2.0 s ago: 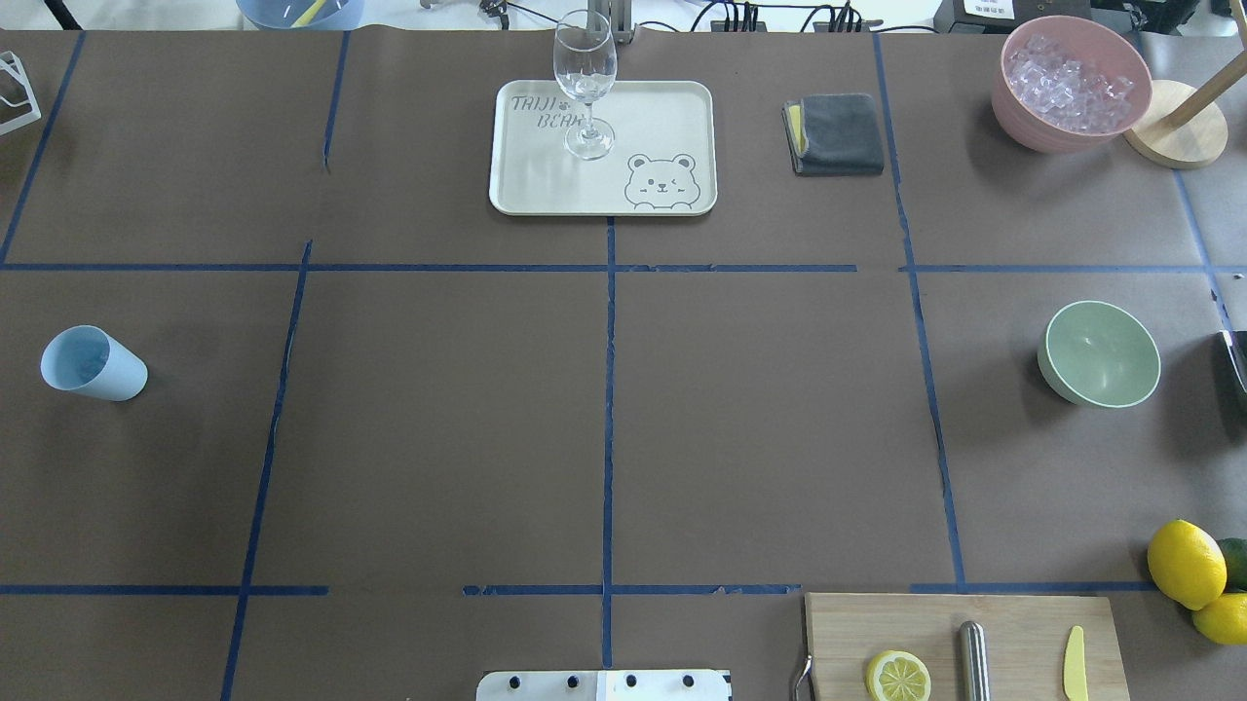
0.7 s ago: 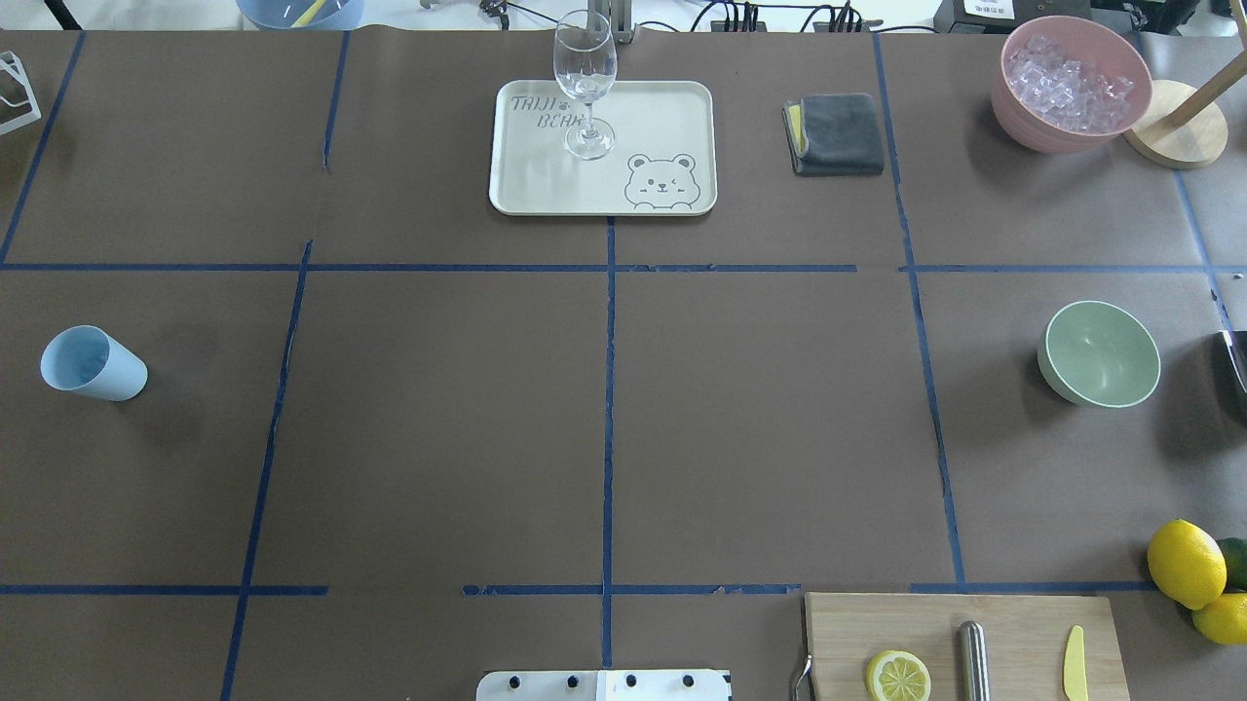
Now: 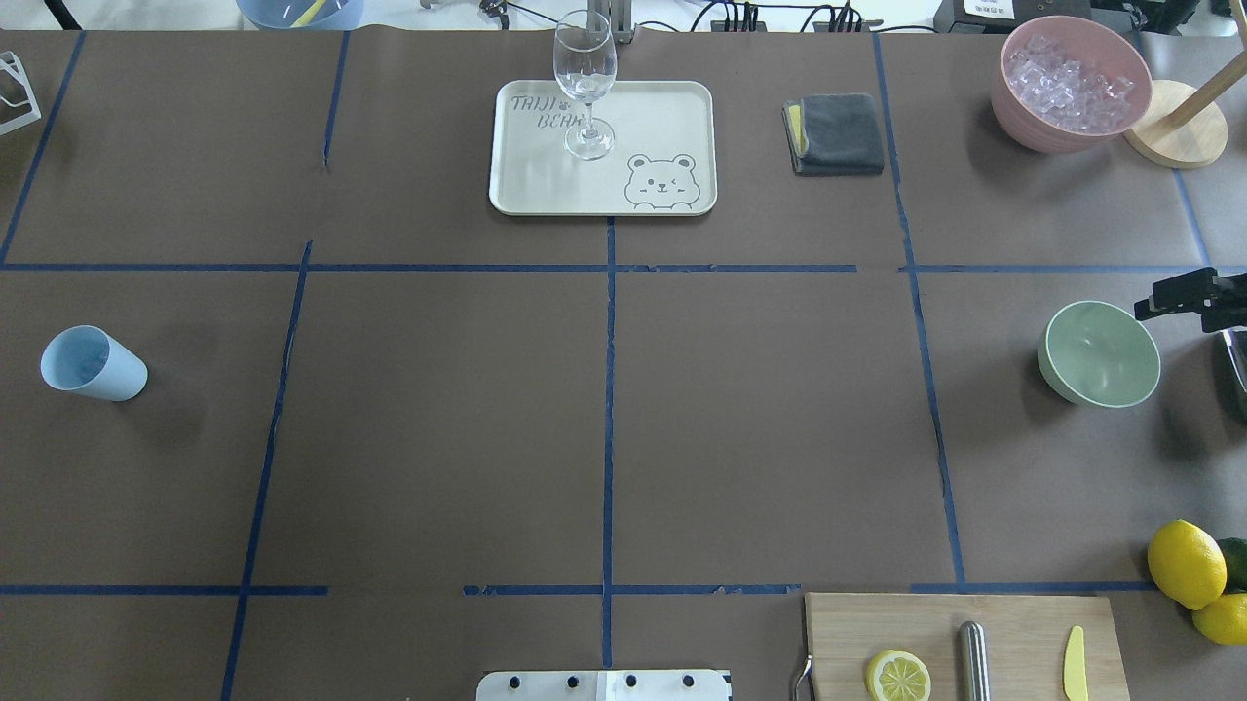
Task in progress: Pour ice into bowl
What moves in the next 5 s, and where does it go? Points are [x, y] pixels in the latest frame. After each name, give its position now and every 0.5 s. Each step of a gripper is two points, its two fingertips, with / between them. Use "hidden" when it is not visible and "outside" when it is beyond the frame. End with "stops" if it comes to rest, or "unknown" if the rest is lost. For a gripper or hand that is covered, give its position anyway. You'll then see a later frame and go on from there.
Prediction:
green bowl: [1099, 354] [1099, 354] [1090, 354] [1071, 346] [987, 332] [810, 323] [632, 314] [527, 318] [486, 333] [478, 341] [476, 349]
light blue cup: [94, 364] [94, 364] [94, 364] [94, 364] [94, 364] [94, 364] [94, 364] [95, 362] [99, 357] [105, 343] [112, 328]
robot's left gripper: outside outside outside outside outside/[46, 349] outside/[49, 400] [18, 408]/[94, 408] [35, 376]/[112, 375] [81, 368]/[155, 366] [76, 356]/[151, 356] [93, 341]/[148, 340]
robot's right gripper: [1139, 313]/[1201, 324] [1106, 357]/[1167, 364] [1112, 369]/[1133, 370] [1104, 360]/[1108, 360] [1026, 316]/[1029, 317] [816, 289]/[820, 291] [652, 317]/[656, 319] [559, 353]/[564, 355] [535, 361]/[540, 364] [537, 365]/[541, 367] [536, 374]/[540, 376]

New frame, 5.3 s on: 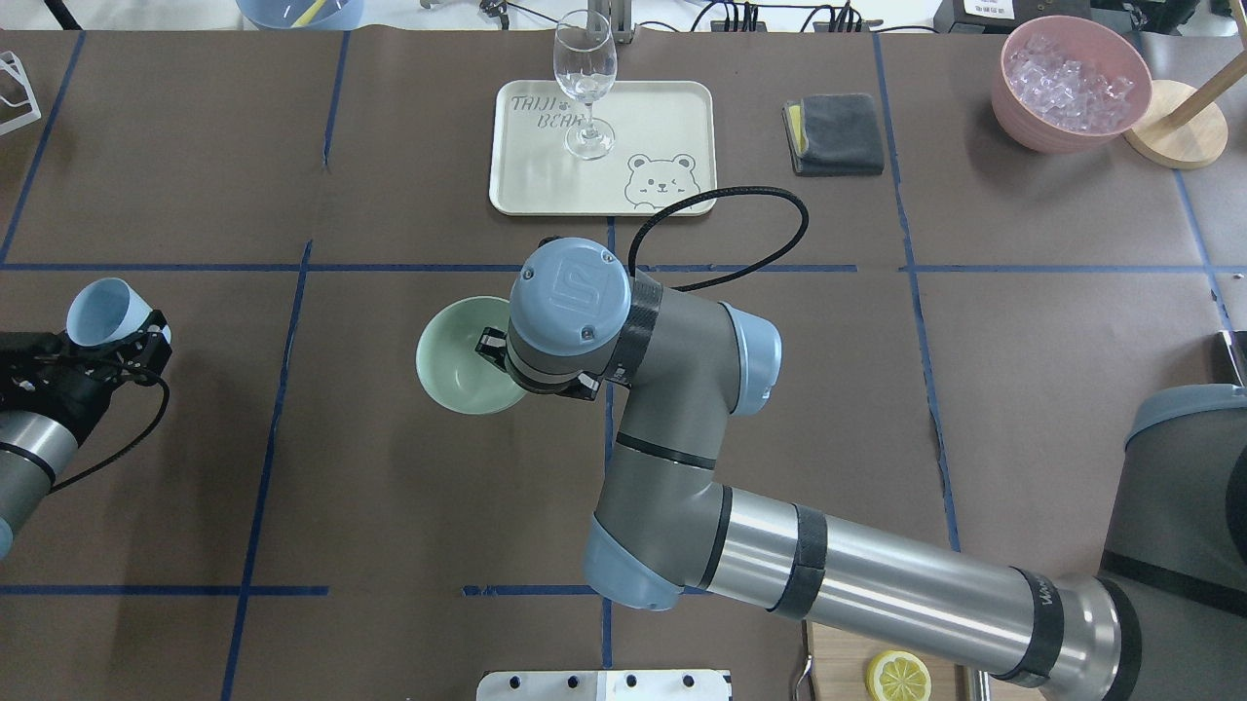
light blue cup: [117, 317] [117, 275] [128, 249] [163, 250] [255, 296] [293, 315] [319, 309] [327, 311] [324, 304] [329, 302] [335, 299]
clear ice cubes: hidden hidden hidden [170, 256] [256, 300] [291, 319] [321, 313] [344, 313] [390, 339] [470, 374] [471, 375]
robot's left gripper: [103, 304]/[161, 306] [104, 256]/[165, 262] [122, 242]/[183, 256] [162, 236]/[228, 251] [241, 279]/[304, 298] [276, 285]/[329, 314] [304, 270]/[340, 303] [323, 276]/[342, 308] [329, 269]/[329, 298] [336, 269]/[334, 298] [339, 268]/[338, 298]
robot's right gripper: [529, 380]/[533, 381] [506, 380]/[512, 382] [479, 345]/[534, 369] [576, 324]/[650, 358] [670, 330]/[746, 359] [692, 336]/[767, 363] stops

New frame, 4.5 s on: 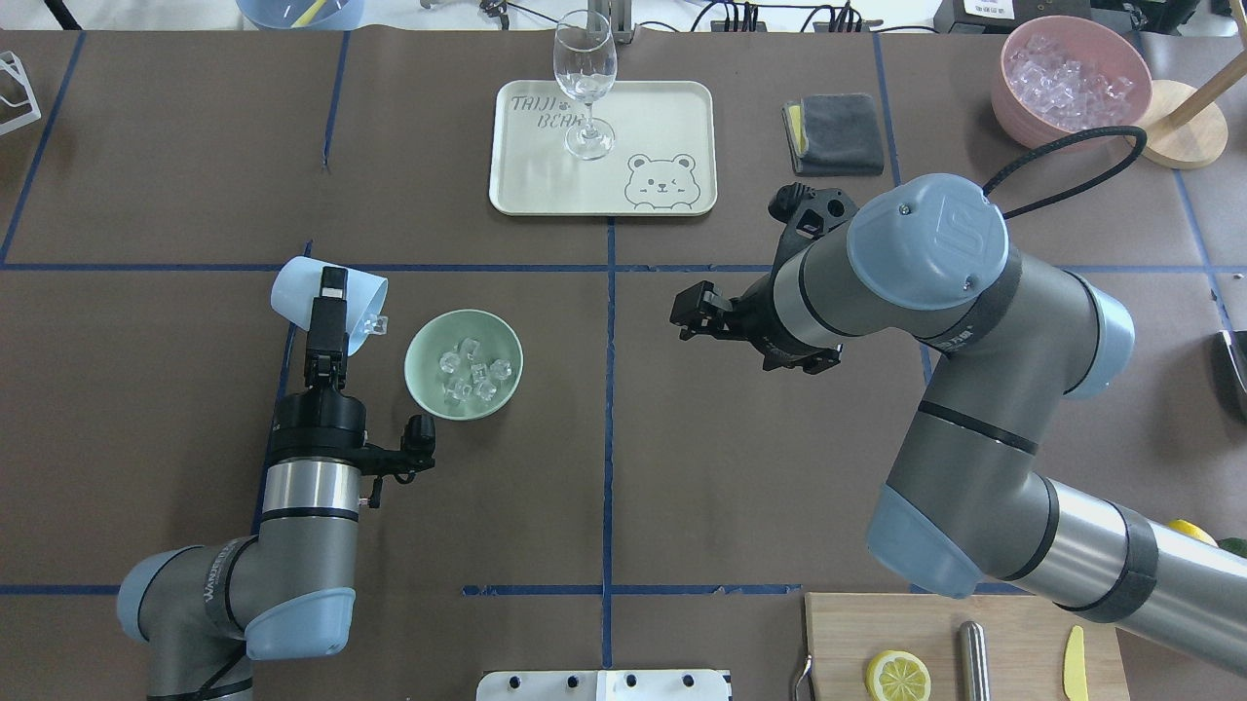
light blue cup: [329, 302] [335, 299] [344, 298] [335, 307] [310, 316] [216, 326] [116, 335] [55, 339] [53, 344] [75, 348] [96, 345]
robot's left gripper: [336, 269]/[334, 298] [339, 268]/[338, 298] [344, 260]/[350, 292] [347, 272]/[354, 309] [288, 279]/[298, 321] [181, 290]/[219, 336] [86, 303]/[146, 342] [30, 322]/[97, 346] [34, 336]/[98, 345] [68, 341]/[127, 344] [88, 339]/[144, 338]
robot's right gripper: [686, 333]/[762, 360] [686, 333]/[761, 361] [685, 333]/[761, 361] [681, 332]/[757, 361] [679, 334]/[755, 362] [677, 338]/[753, 367] [673, 344]/[749, 374] [663, 351]/[739, 380] [654, 354]/[730, 383] [618, 350]/[693, 379] [579, 345]/[654, 375]

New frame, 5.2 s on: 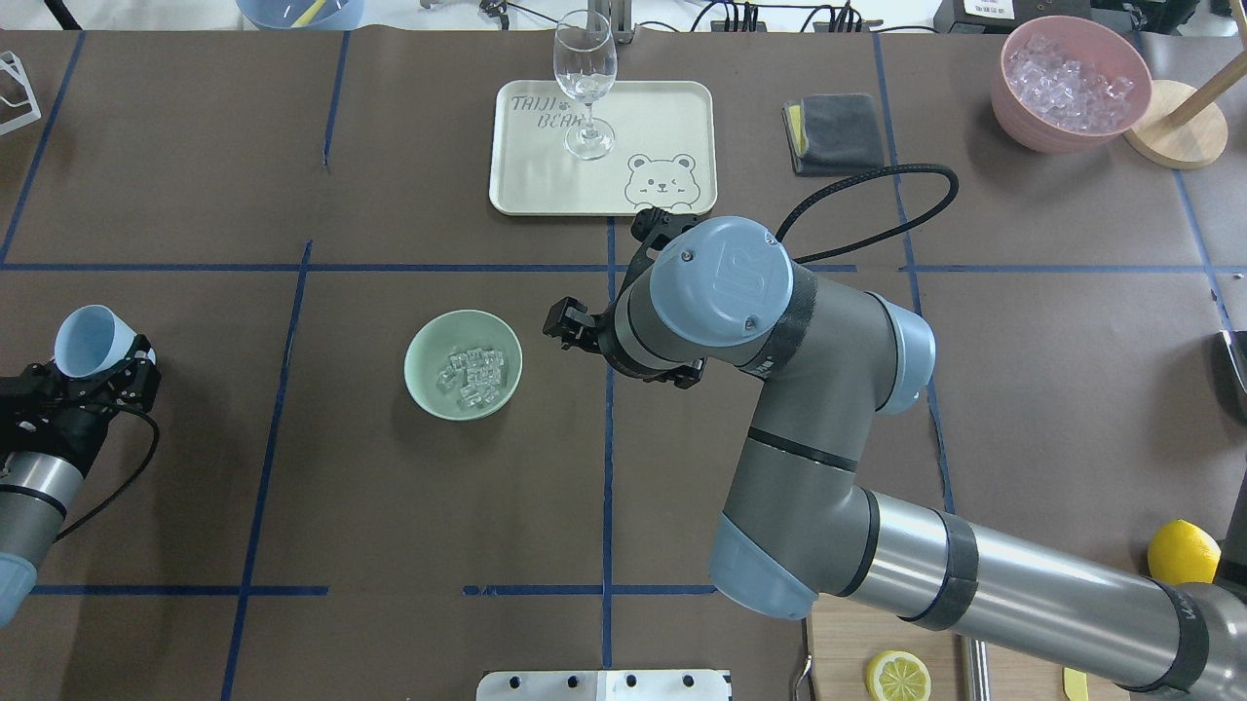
green bowl: [464, 364] [464, 364] [464, 364] [464, 364] [464, 364] [464, 364] [462, 365] [467, 345] [544, 315] [713, 305] [904, 322]
clear ice cubes: [471, 376] [471, 376] [471, 376] [471, 376] [471, 377] [470, 379] [463, 383] [468, 366] [543, 337] [705, 326] [888, 342]
robot's left gripper: [88, 340]/[144, 339] [72, 346]/[150, 345] [70, 340]/[149, 340] [23, 322]/[109, 325] outside/[78, 276] outside/[48, 240] outside/[19, 236] outside outside outside outside
robot's right gripper: [568, 342]/[643, 372] [561, 340]/[635, 371] [557, 343]/[632, 373] [534, 340]/[607, 368] [498, 346]/[569, 373] [489, 363]/[556, 387] [506, 381]/[532, 389] [511, 369]/[515, 370] [594, 338]/[597, 339] [760, 307]/[763, 308] [948, 331]/[951, 332]

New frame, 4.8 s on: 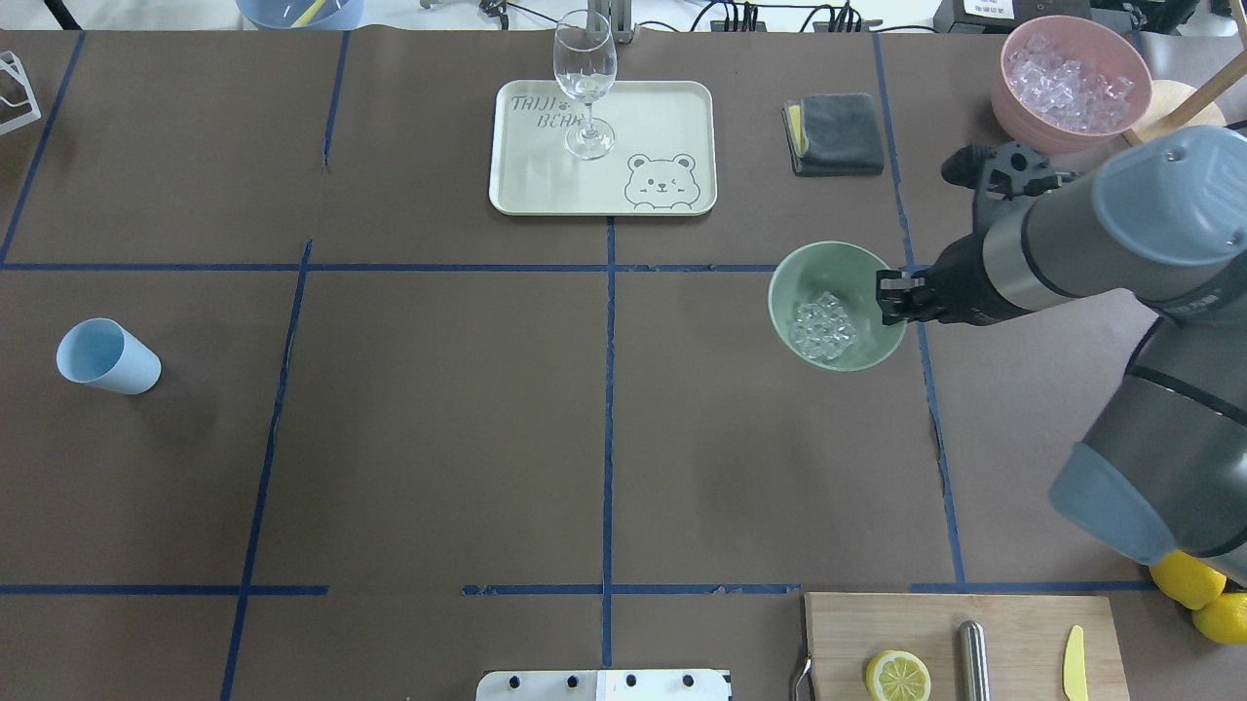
green bowl: [836, 306] [992, 343] [1081, 368] [1093, 379] stops
clear ice cubes: [822, 327] [973, 360] [1058, 382] [1073, 392] stops
robot's right gripper: [871, 316]/[875, 316] [1036, 351]/[1040, 351] [1121, 373]/[1124, 374] [1146, 372]/[1183, 373] [1231, 352]/outside outside outside outside outside stops

